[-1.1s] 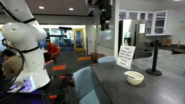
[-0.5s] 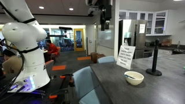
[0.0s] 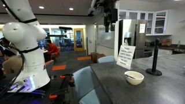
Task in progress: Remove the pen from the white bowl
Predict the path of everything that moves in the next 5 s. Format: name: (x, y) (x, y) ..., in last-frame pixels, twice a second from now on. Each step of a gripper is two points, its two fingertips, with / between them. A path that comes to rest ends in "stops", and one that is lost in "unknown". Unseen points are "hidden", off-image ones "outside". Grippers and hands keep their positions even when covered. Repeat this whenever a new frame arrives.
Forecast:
gripper: (113, 31)/(107, 33) (126, 43)/(119, 43) (132, 60)/(124, 57) (132, 69)/(124, 65) (135, 73)/(129, 70) (135, 77)/(130, 73) (134, 79)/(129, 76) (134, 77)/(133, 77) (140, 69)/(140, 69) (137, 73)/(132, 70) (135, 78)/(129, 74)

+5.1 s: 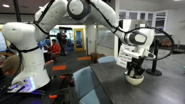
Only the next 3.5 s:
blue pen: (130, 77) (130, 77) (133, 75) (138, 71) (142, 73) (143, 81) (140, 92) (137, 99)
gripper: (134, 79)/(128, 75) (131, 80)/(127, 77) (132, 78)/(130, 77) (138, 71)/(136, 70) (142, 76)/(141, 75) (142, 83)/(142, 82) (138, 93)/(139, 91) (138, 87)/(141, 83)

